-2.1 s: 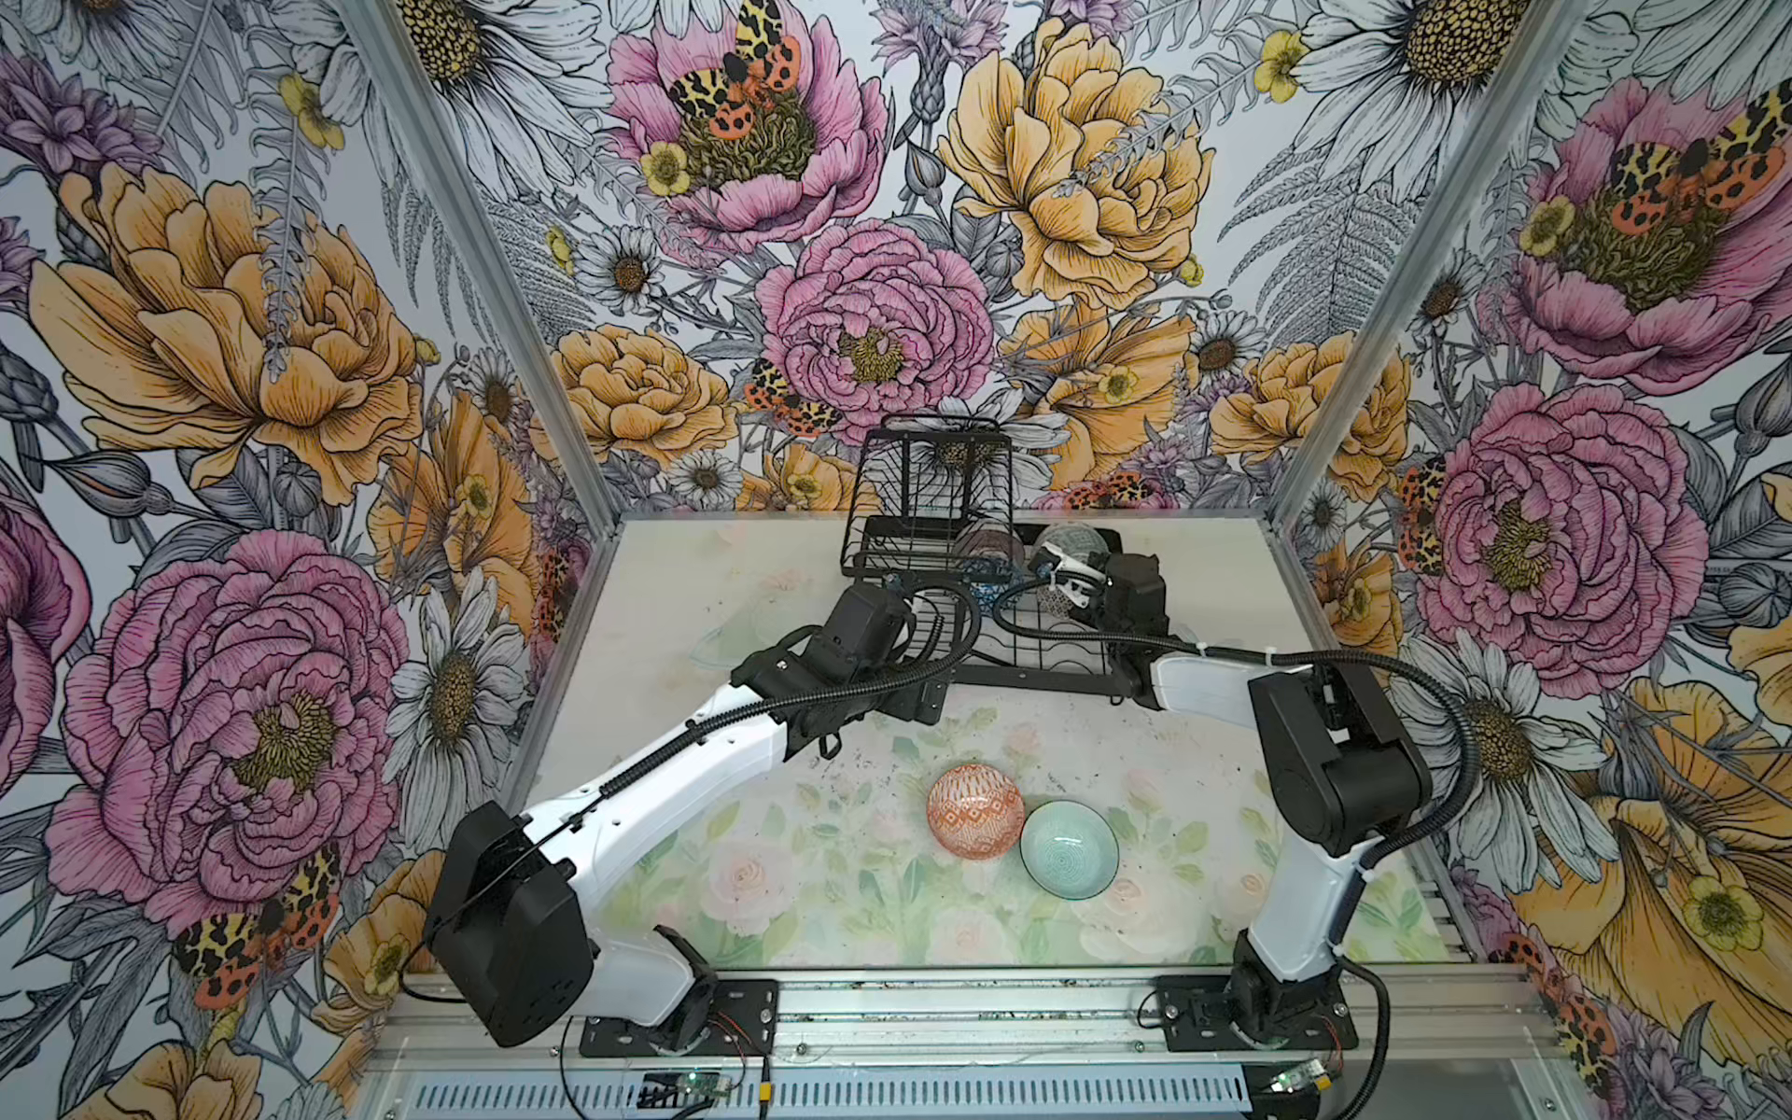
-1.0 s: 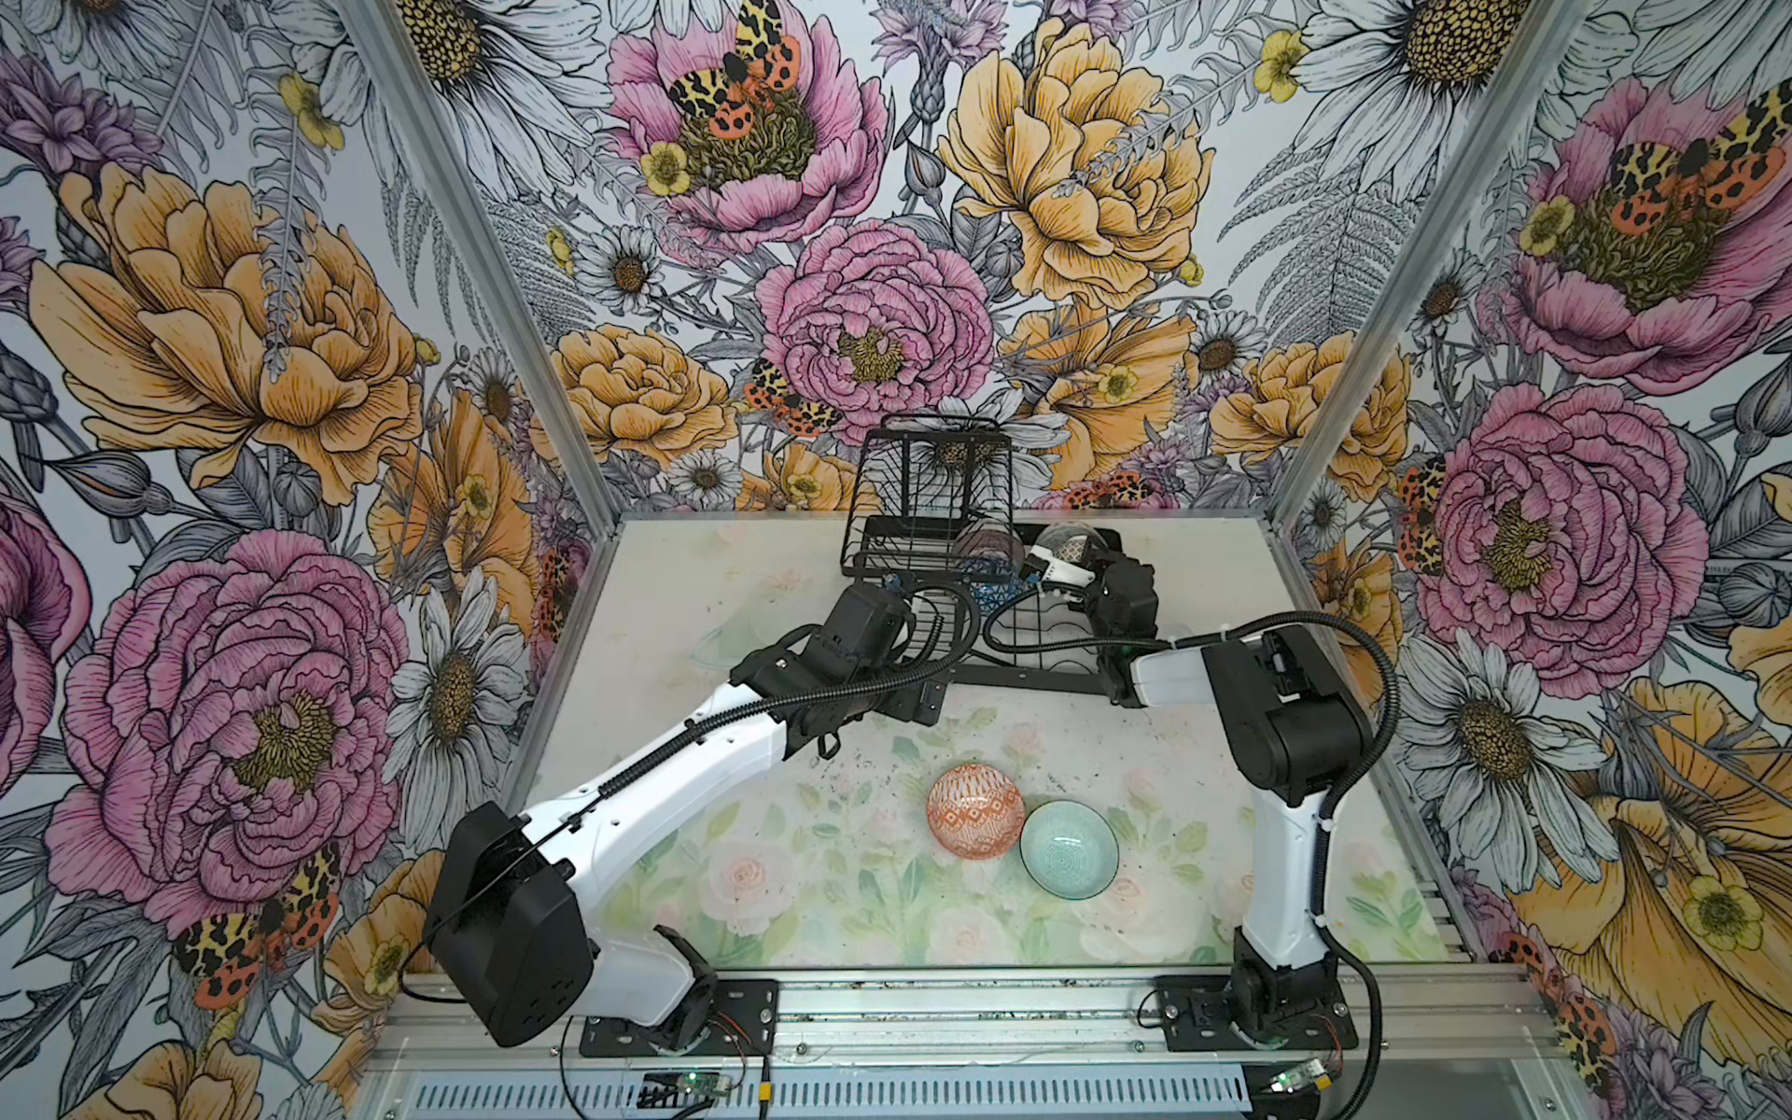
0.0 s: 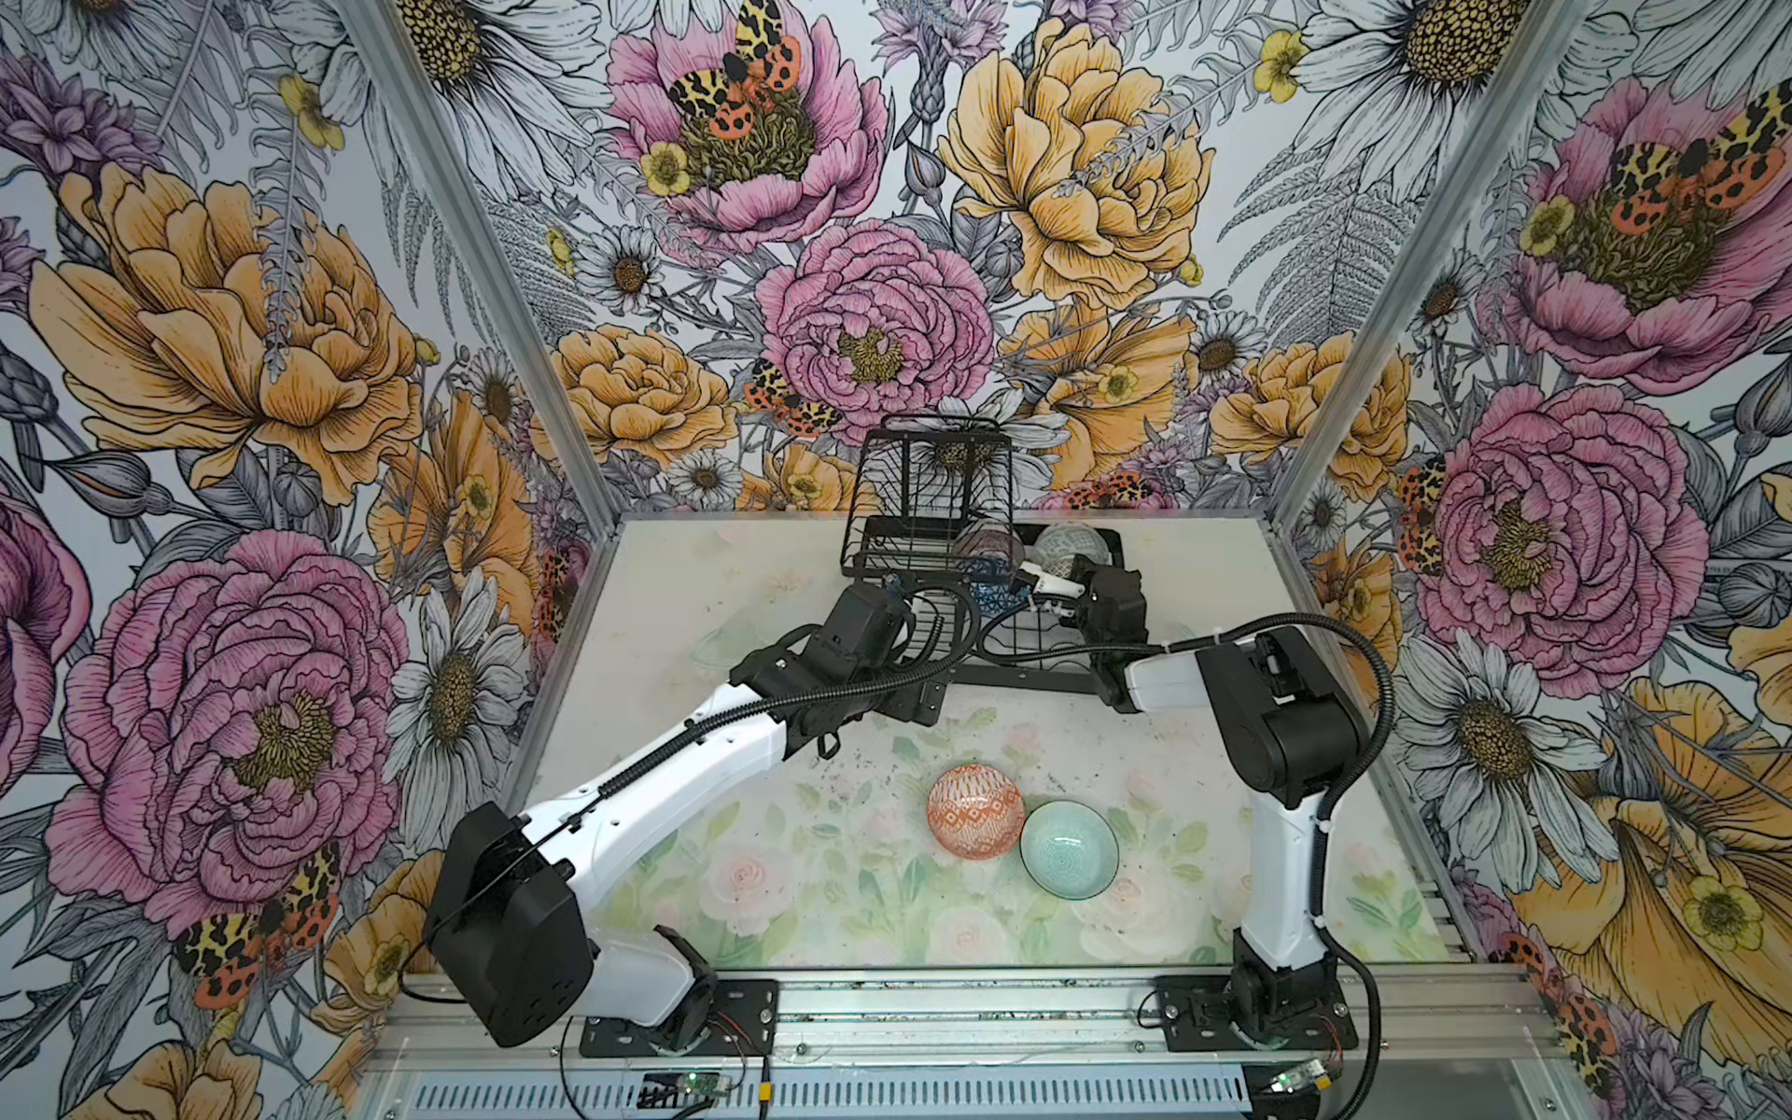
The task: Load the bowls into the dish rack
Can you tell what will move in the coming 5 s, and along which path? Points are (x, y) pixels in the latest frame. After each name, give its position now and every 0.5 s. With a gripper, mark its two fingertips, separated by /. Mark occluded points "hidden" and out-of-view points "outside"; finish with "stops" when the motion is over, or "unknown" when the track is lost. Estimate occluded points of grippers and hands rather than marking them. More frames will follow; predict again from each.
robot's left gripper: (875, 659)/(945, 682) (874, 659)/(944, 683) (870, 655)/(940, 678) (869, 651)/(939, 673) (867, 653)/(936, 676) (851, 701)/(920, 723) (872, 772)/(941, 795) (892, 799)/(959, 820) (904, 808)/(970, 828) (922, 805)/(965, 818) (935, 803)/(947, 806)
robot's right gripper: (1078, 562)/(1081, 556) (1070, 571)/(1081, 548) (1070, 573)/(1104, 521) (1075, 606)/(1127, 554) (1071, 601)/(1145, 572) (1068, 626)/(1139, 608) stops

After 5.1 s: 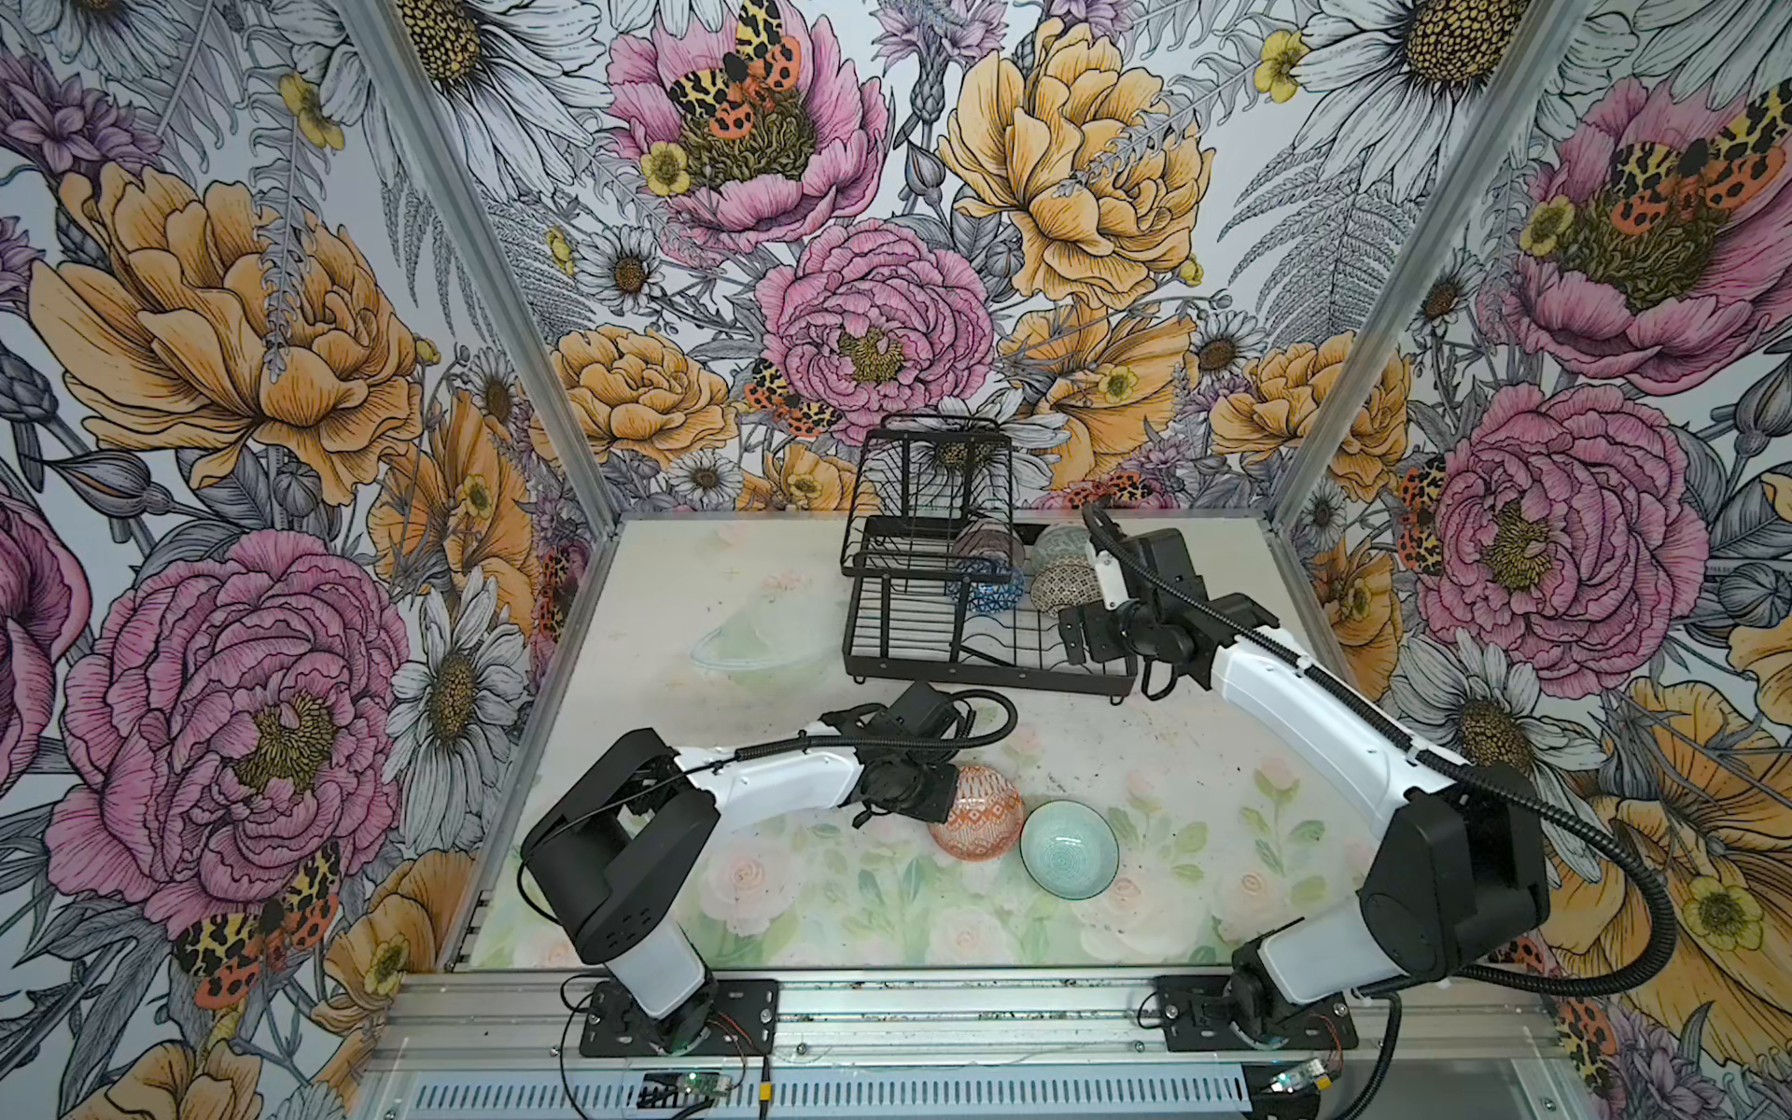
orange patterned bowl: (974, 809) (954, 783) (946, 744) (964, 695) (972, 671) (972, 667) (978, 666) (985, 668) (992, 672) (1008, 661) (1043, 634)
robot's left gripper: (936, 801)/(945, 803) (920, 779)/(923, 780) (908, 726)/(911, 727) (930, 657)/(934, 658) (939, 649)/(942, 649) (943, 642)/(947, 643) (949, 644)/(952, 645) (950, 646)/(954, 647) (919, 644)/(987, 663) (911, 643)/(980, 665) (881, 638)/(951, 658)
robot's right gripper: (1064, 629)/(1133, 612) (1064, 629)/(1134, 612) (1055, 631)/(1123, 615) (1024, 648)/(1085, 628) (994, 655)/(1053, 640) (987, 658)/(1030, 652) (998, 657)/(1010, 656) (1003, 656)/(1014, 655) (1004, 661)/(1013, 660) (1017, 658)/(1026, 656) (1071, 629)/(1081, 627)

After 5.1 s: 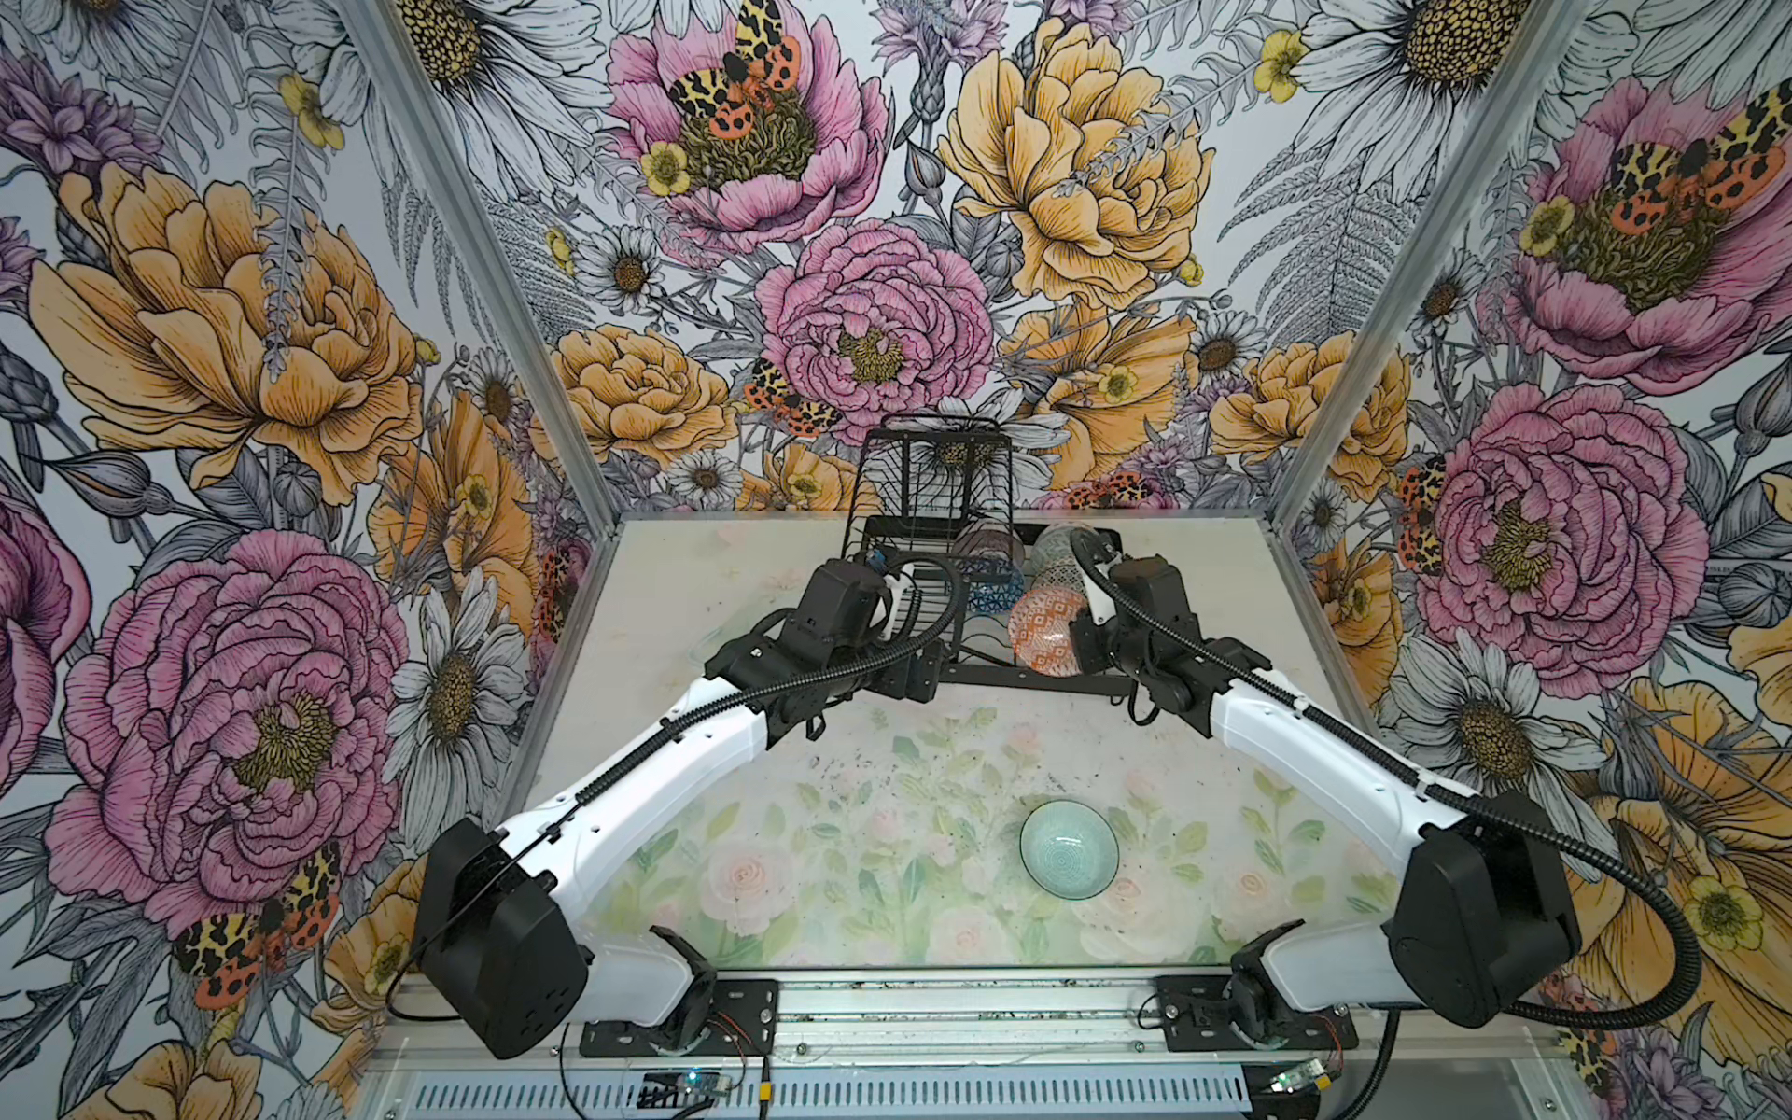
orange patterned bowl: (1053, 627) (1056, 625) (1025, 627) (999, 628) stops
robot's right gripper: (1081, 616)/(1092, 613) (1082, 603)/(1091, 596) (1060, 595)/(1065, 588) (1036, 584)/(1041, 576) (1021, 577)/(1026, 569) (1009, 573)/(1014, 566) (1002, 578)/(1007, 571) (1002, 594)/(1007, 587) (1005, 603)/(1017, 587) (1007, 613)/(1043, 567) (1033, 625)/(1073, 574)

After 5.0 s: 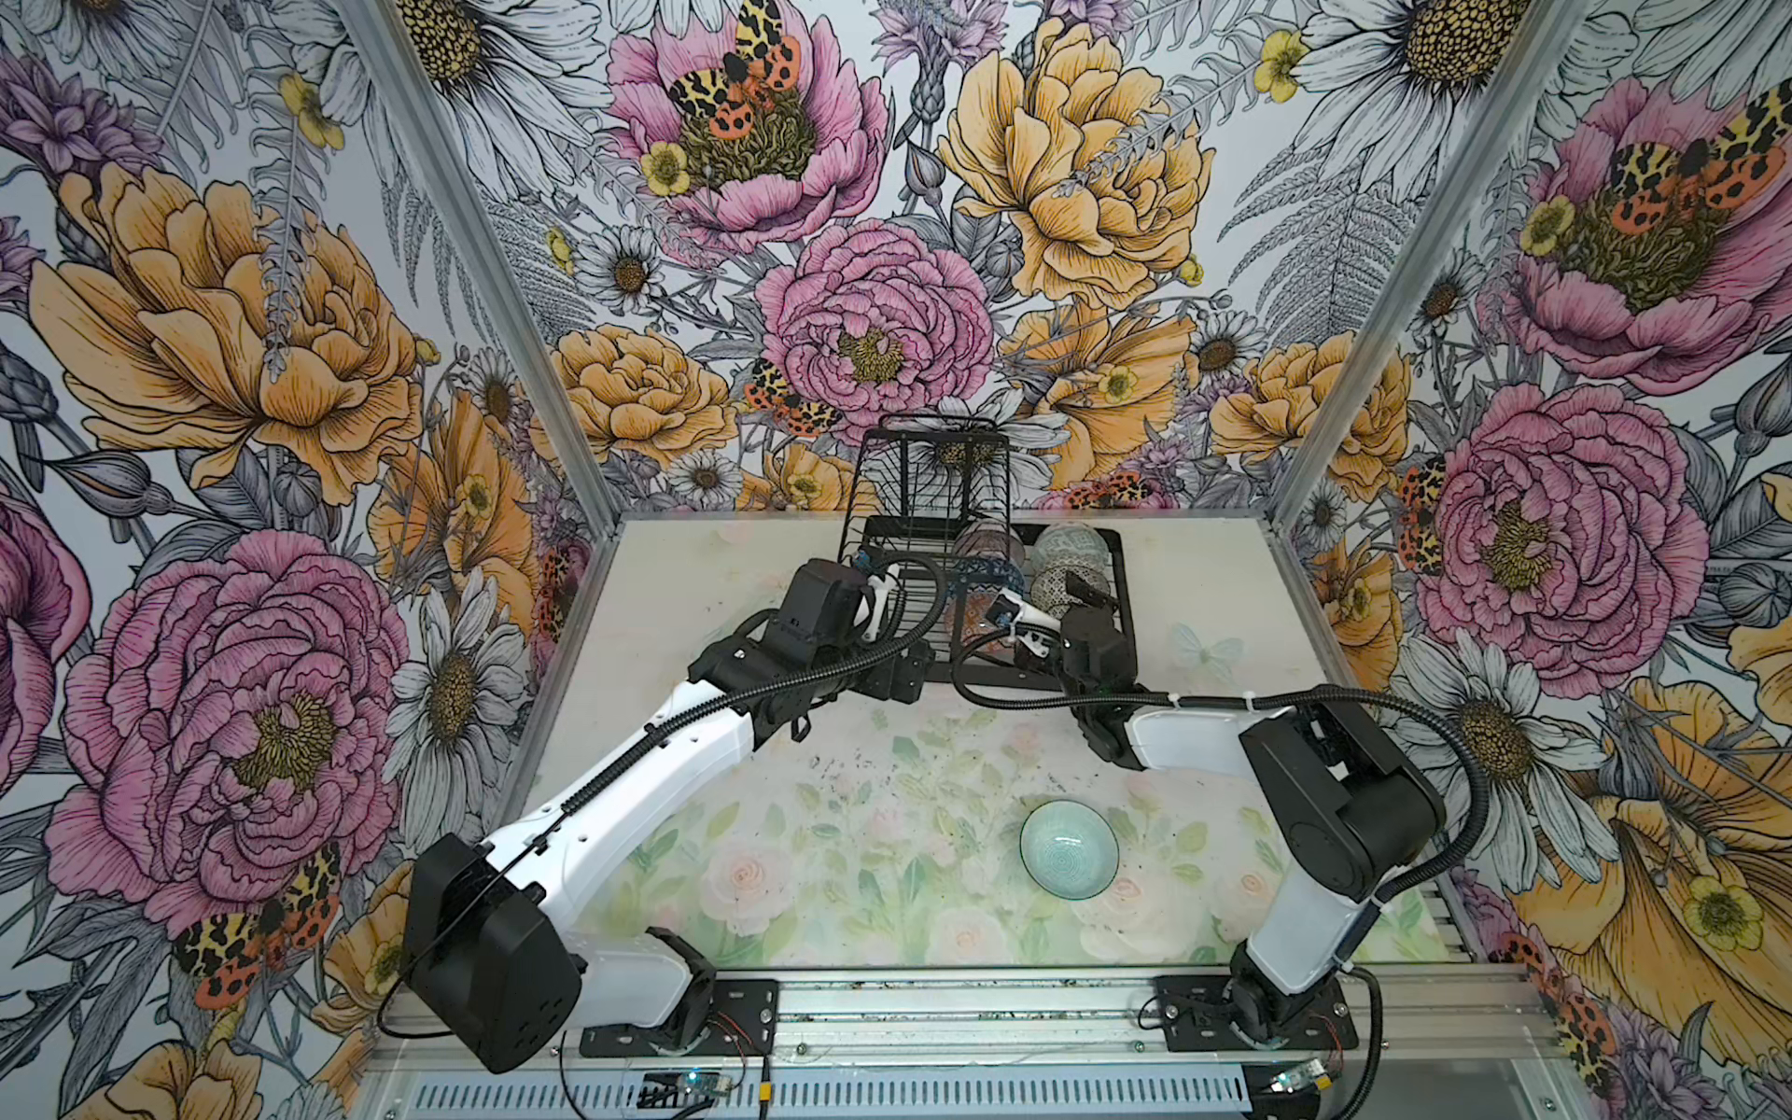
mint green bowl: (1067, 848) (1067, 848) (1067, 848) (1067, 848) (1067, 848) (1067, 848) (1067, 848) (1063, 845) (1049, 839) (1016, 786) (989, 720)
robot's left gripper: (863, 639)/(931, 658) (866, 640)/(934, 661) (901, 684)/(966, 719) (950, 771)/(1012, 810) (974, 808)/(1037, 847) (998, 819)/(1061, 855) (1014, 835)/(1061, 861) (1030, 842)/(1053, 854) (1021, 831)/(1025, 833) (986, 769)/(990, 771) (956, 699)/(961, 700)
robot's right gripper: (1033, 625)/(1073, 574) (1055, 621)/(1111, 574) (1090, 578)/(1165, 552) (1078, 603)/(1149, 583) (1076, 605)/(1147, 585) (1076, 605)/(1146, 586) (1078, 607)/(1148, 588) stops

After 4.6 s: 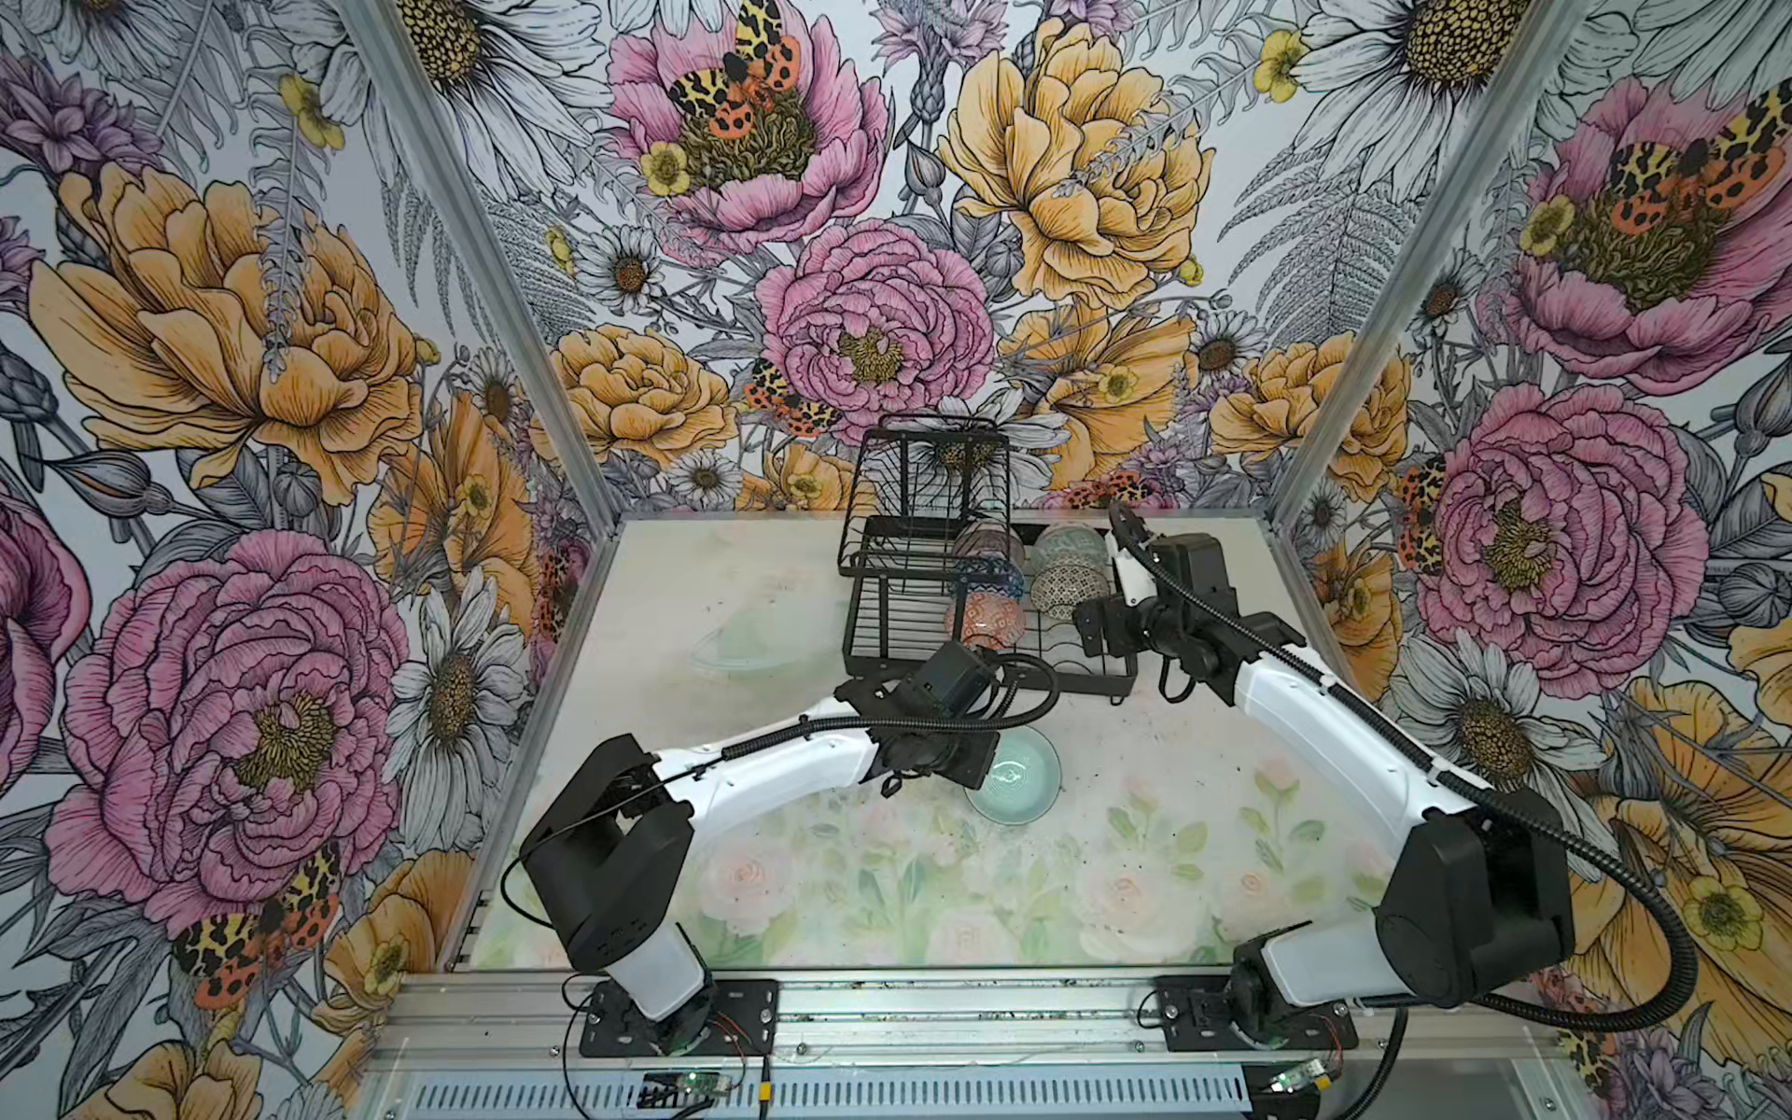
mint green bowl: (1011, 776) (986, 711) (1004, 675) (1011, 661) (1015, 658) (1018, 660) (1021, 663) (1045, 648) (1081, 622) (1078, 592) (1064, 612)
robot's left gripper: (981, 757)/(985, 759) (955, 692)/(959, 693) (970, 647)/(975, 648) (979, 635)/(984, 636) (985, 633)/(990, 634) (981, 637)/(992, 641) (949, 629)/(1016, 654) (911, 637)/(981, 663) (863, 632)/(934, 653) stops
robot's right gripper: (1077, 616)/(1145, 598) (1073, 617)/(1140, 603) (1034, 646)/(1096, 630) (1018, 648)/(1062, 639) (1028, 643)/(1038, 642) (1027, 646)/(1038, 645) (1031, 651)/(1042, 649) (1045, 646)/(1056, 644) (1102, 608)/(1114, 604) (1111, 569)/(1121, 561) (1095, 598)/(1101, 588)

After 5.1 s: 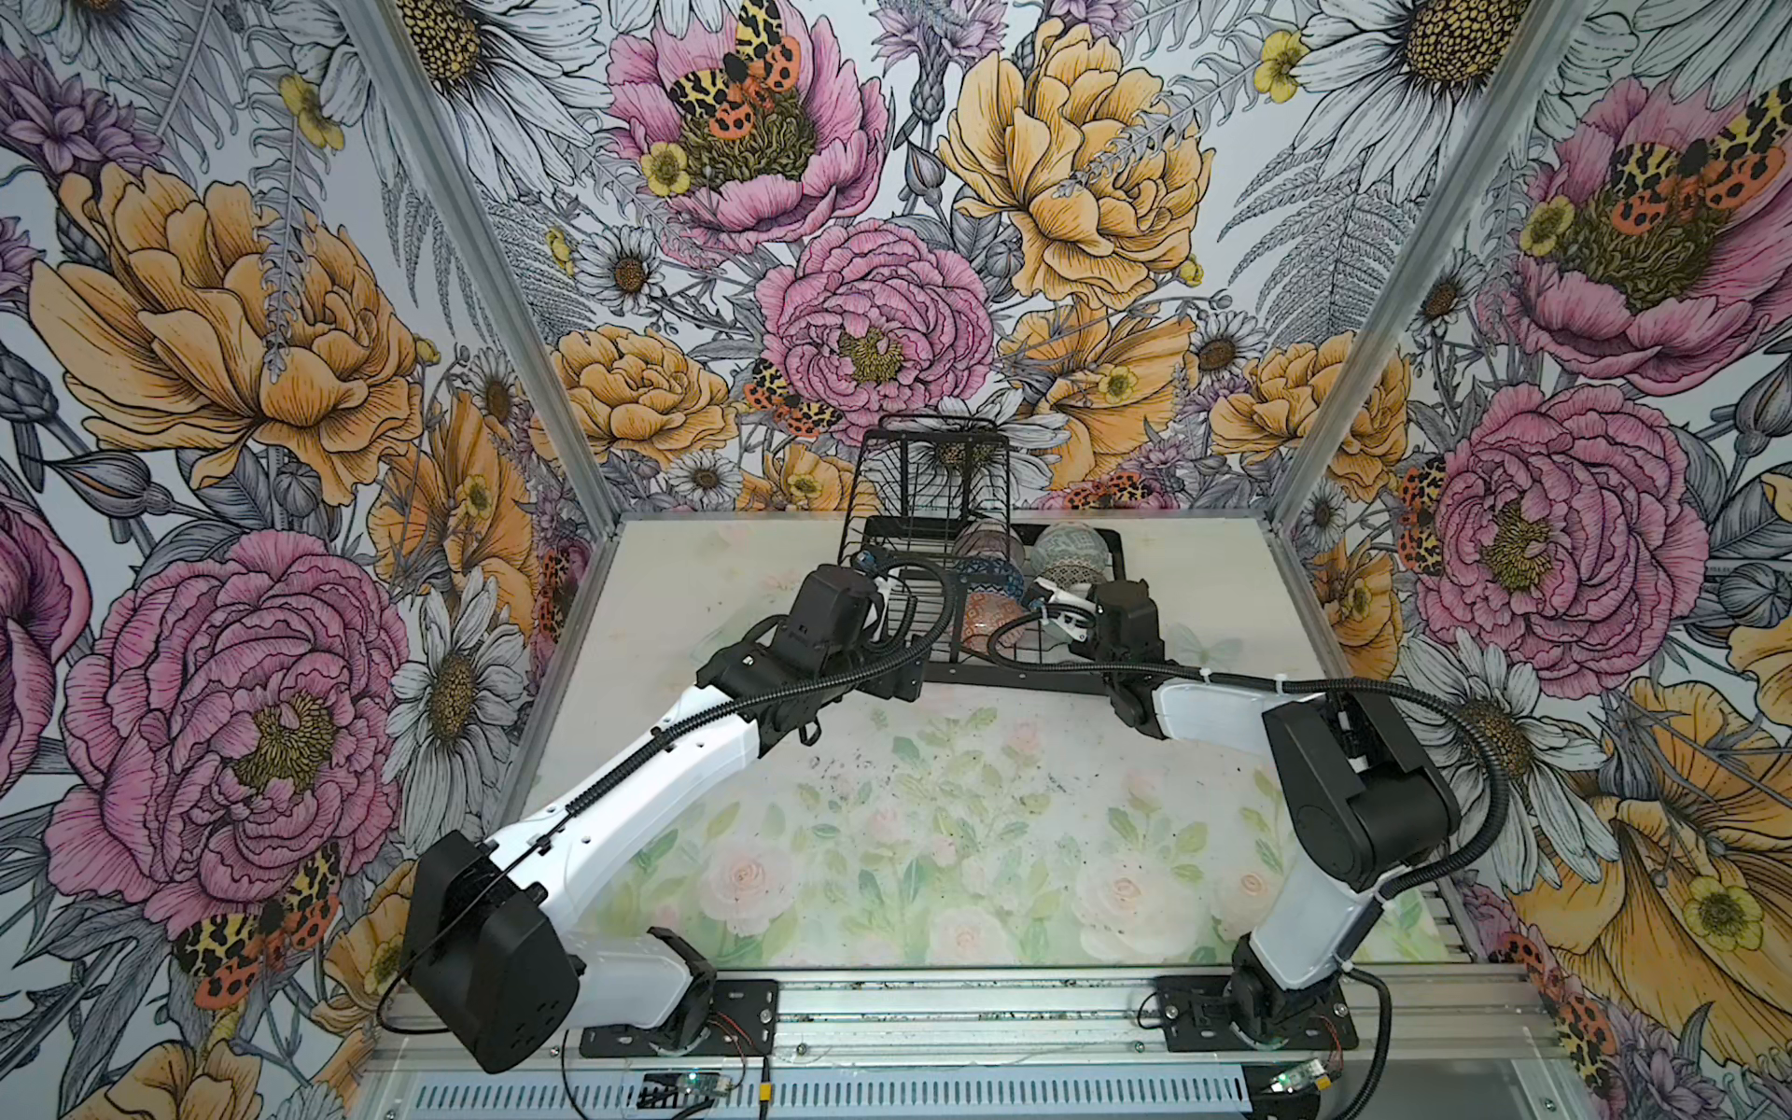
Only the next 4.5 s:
robot's left gripper: (857, 630)/(927, 652) (857, 632)/(927, 654) (856, 632)/(926, 654) (856, 632)/(926, 654) (859, 635)/(929, 657) (854, 632)/(924, 654) (749, 609)/(823, 614) (656, 650)/(727, 635) (681, 648)/(749, 641) (674, 652)/(744, 643)
robot's right gripper: (1095, 595)/(1100, 586) (1092, 588)/(1097, 580) (1084, 601)/(1089, 592) (1082, 606)/(1089, 595) (1076, 616)/(1093, 590) (1074, 621)/(1117, 571) (1126, 562)/(1205, 534) (1183, 652)/(1259, 661) (1173, 651)/(1246, 660) (1173, 643)/(1247, 652)

